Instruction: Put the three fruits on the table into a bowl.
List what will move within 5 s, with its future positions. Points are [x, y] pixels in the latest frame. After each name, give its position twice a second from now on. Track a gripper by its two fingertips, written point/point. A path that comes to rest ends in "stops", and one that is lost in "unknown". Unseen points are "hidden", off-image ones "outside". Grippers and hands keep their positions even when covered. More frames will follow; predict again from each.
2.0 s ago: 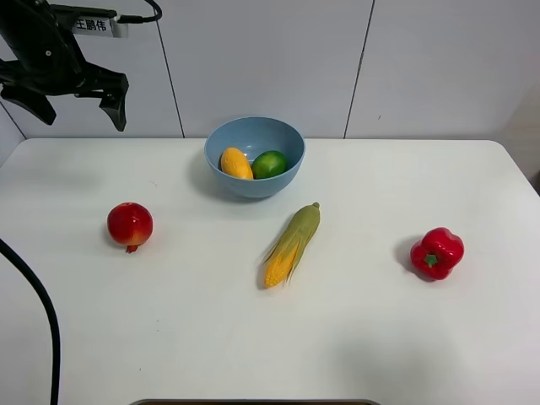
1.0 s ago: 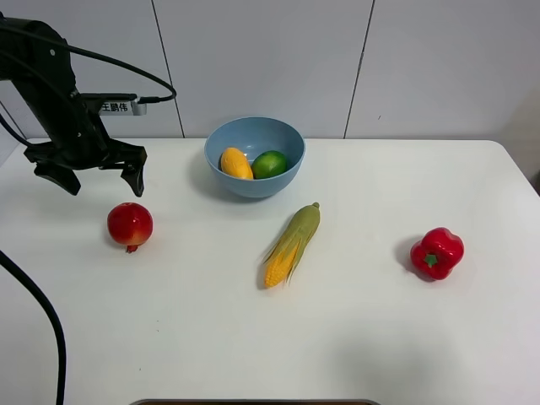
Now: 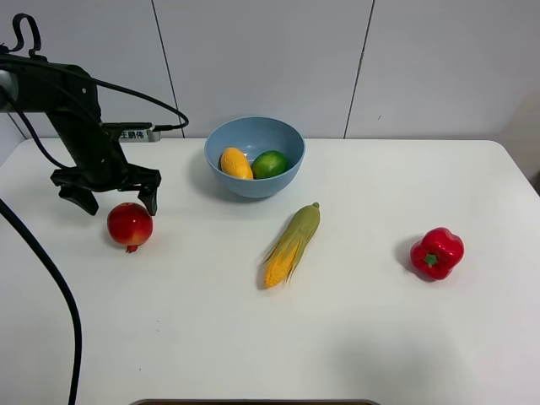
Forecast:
red pomegranate: [130, 225] [130, 225] [130, 225] [130, 225] [131, 225] [133, 225] [132, 222] [131, 218] [129, 213] [124, 181] [139, 130]
black robot gripper: [93, 214]/[153, 215] [100, 223]/[158, 223] [105, 233]/[163, 232] [109, 239]/[164, 238] [112, 240]/[164, 239] [116, 240]/[160, 240] [115, 237]/[159, 236] [114, 234]/[159, 232] [112, 228]/[158, 226] [104, 192]/[156, 193] [124, 137]/[174, 143]

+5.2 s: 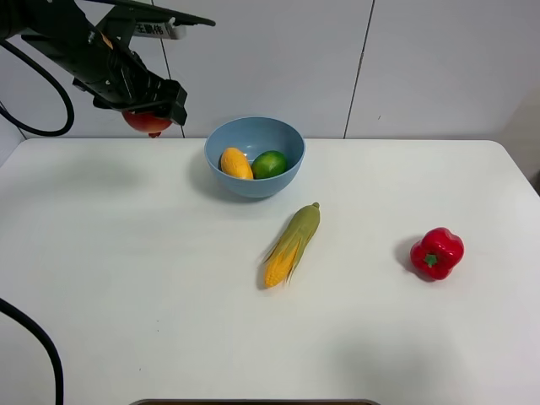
red pomegranate: [148, 111] [181, 76] [222, 83] [234, 106] [246, 127] [248, 132] [250, 136] stops
black robot gripper: [135, 116]/[182, 125] [176, 88]/[212, 96] [224, 94]/[248, 102] [236, 114]/[258, 124] [249, 133]/[268, 143] [248, 136]/[269, 149] [247, 138]/[269, 154] [247, 130]/[269, 144] [248, 113]/[266, 116] [202, 60]/[221, 62] [99, 16]/[125, 28]

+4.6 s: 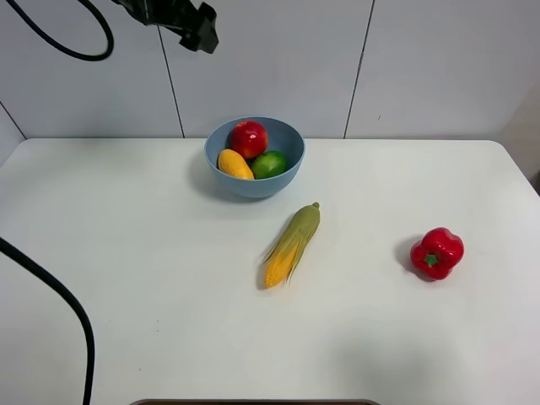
black robot gripper: [191, 48]/[211, 51] [81, 9]/[108, 24] outside outside outside outside outside outside outside outside outside

